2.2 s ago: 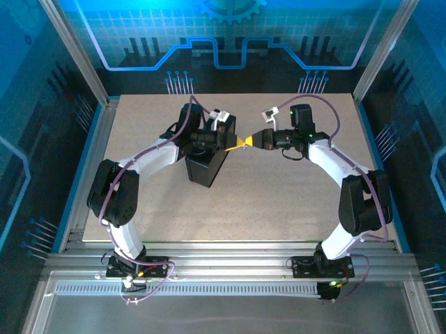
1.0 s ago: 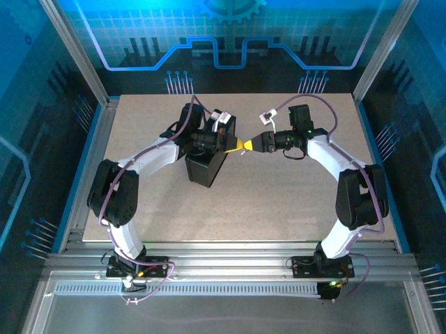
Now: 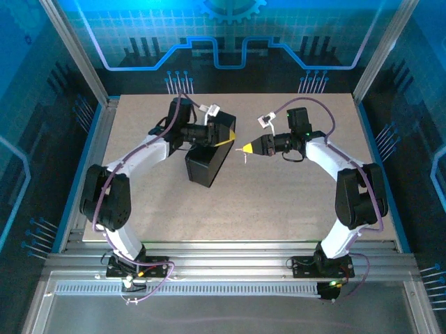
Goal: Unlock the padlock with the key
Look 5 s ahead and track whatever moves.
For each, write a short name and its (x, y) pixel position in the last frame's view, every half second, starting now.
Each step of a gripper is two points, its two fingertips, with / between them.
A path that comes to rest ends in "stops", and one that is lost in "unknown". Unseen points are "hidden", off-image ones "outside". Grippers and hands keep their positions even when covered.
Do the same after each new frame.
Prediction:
small silver keys on a ring: (243, 153) (244, 149) (245, 145) (244, 143) (242, 142) (239, 142) (236, 141) (230, 139) (229, 140) stops
robot's left gripper: (231, 139)/(235, 137) (213, 123)/(220, 129) (210, 127)/(213, 138) (216, 125)/(217, 138) (217, 131)/(216, 144) (217, 134)/(217, 143) stops
robot's right gripper: (245, 149)/(245, 149) (246, 145)/(246, 145) (247, 143)/(247, 143) (246, 139)/(246, 139) (245, 142)/(245, 142) (244, 141)/(244, 141) (236, 141)/(236, 141) (232, 136)/(232, 136) (230, 138)/(230, 138) (231, 139)/(231, 139) (232, 142)/(232, 142)

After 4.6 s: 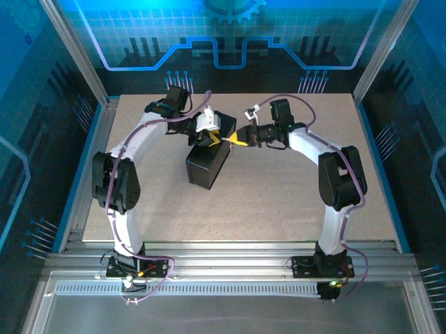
robot's right gripper: (231, 140)/(231, 140) (232, 142)/(232, 142) (231, 140)/(231, 140) (230, 141)/(230, 141) (229, 142)/(229, 142) (227, 142)/(227, 142) (225, 140)/(225, 140) (220, 138)/(220, 138) (226, 139)/(229, 143) (235, 141)/(239, 142) (234, 153)/(238, 146)

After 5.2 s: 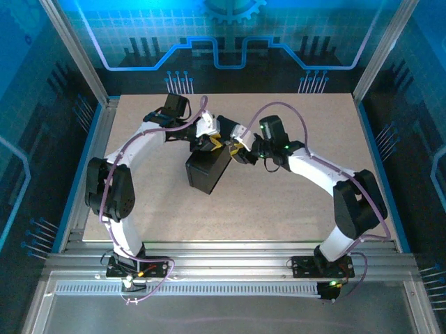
black tin box with painted lid: (213, 154) (213, 154) (213, 154) (209, 154) (212, 152) (213, 152) (213, 152) (213, 152) (213, 151) (214, 150) (219, 146)
small silver keys on a ring: (229, 145) (228, 145) (228, 145) (225, 145) (230, 141) (231, 141) (231, 141) (231, 141) (231, 140) (232, 141) (236, 138)
small dark padlock: (219, 141) (219, 141) (219, 141) (217, 141) (221, 136) (221, 137) (221, 138) (221, 137) (221, 136) (223, 137) (227, 133)
robot's left gripper: (220, 140)/(220, 144) (220, 139)/(220, 144) (219, 140)/(219, 144) (220, 139)/(220, 148) (214, 130)/(217, 141) (205, 120)/(212, 130) (192, 126)/(203, 131) (193, 137)/(203, 143) (194, 138)/(203, 143) (192, 138)/(202, 142) (197, 141)/(206, 146)
robot's right gripper: (232, 153)/(236, 145) (227, 145)/(229, 140) (228, 144)/(228, 144) (226, 146)/(226, 146) (231, 142)/(233, 142) (232, 137)/(237, 134) (223, 137)/(230, 128) (222, 139)/(228, 128) (222, 136)/(224, 132) (225, 136)/(228, 132) (231, 132)/(236, 129)

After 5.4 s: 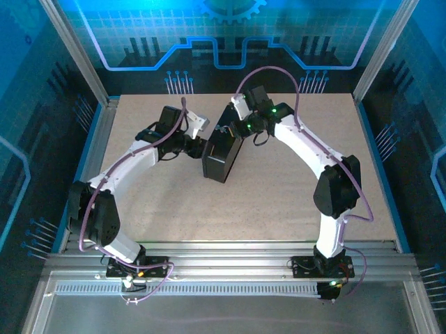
small dark padlock: (231, 129) (234, 131) (235, 131) (234, 131) (234, 130) (233, 130) (232, 129) (232, 129) (232, 129) (232, 127) (244, 122)
robot's left gripper: (203, 145)/(212, 149) (212, 147)/(220, 151) (212, 147)/(220, 151) (212, 147)/(220, 151) (212, 148)/(220, 151) (212, 147)/(220, 151) (212, 147)/(220, 151) (212, 147)/(220, 151) (213, 148)/(220, 151) (216, 150)/(223, 153) (216, 150)/(224, 154)
robot's right gripper: (234, 130)/(239, 128) (241, 122)/(241, 122) (239, 119)/(250, 116) (234, 133)/(243, 129) (240, 129)/(241, 128) (237, 128)/(237, 128) (232, 131)/(235, 130) (231, 134)/(234, 133) (232, 131)/(234, 130) (227, 124)/(229, 125) (232, 121)/(234, 122)

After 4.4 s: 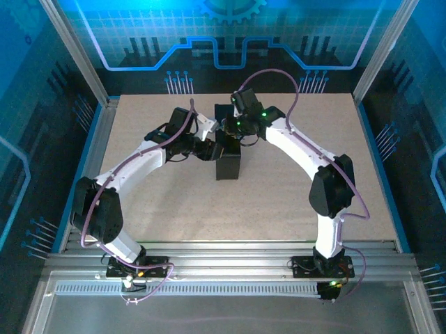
black tin box with painted lid: (228, 141) (230, 142) (231, 143) (231, 143) (231, 143) (230, 142) (229, 141) (220, 140) (217, 143) (214, 148) (213, 150)
small silver keys on a ring: (236, 136) (243, 131) (251, 133) (262, 147) (272, 161) (277, 166) stops
small dark padlock: (230, 128) (242, 123) (253, 125) (264, 140) (276, 154) (280, 159) stops
robot's left gripper: (215, 149)/(222, 152) (217, 150)/(224, 154) (212, 143)/(221, 146) (202, 133)/(213, 135) (190, 132)/(201, 132) (186, 136)/(197, 135) (184, 139)/(195, 138) (187, 140)/(197, 139) (187, 140)/(197, 138) (192, 146)/(201, 145) (188, 148)/(198, 147)
robot's right gripper: (228, 127)/(230, 127) (227, 123)/(229, 123) (268, 117)/(270, 117) (278, 154)/(285, 157) (242, 131)/(263, 133) (220, 140)/(243, 138) (218, 140)/(238, 140) (225, 138)/(239, 146) (224, 148)/(240, 155) (222, 152)/(238, 160) (223, 155)/(239, 161)

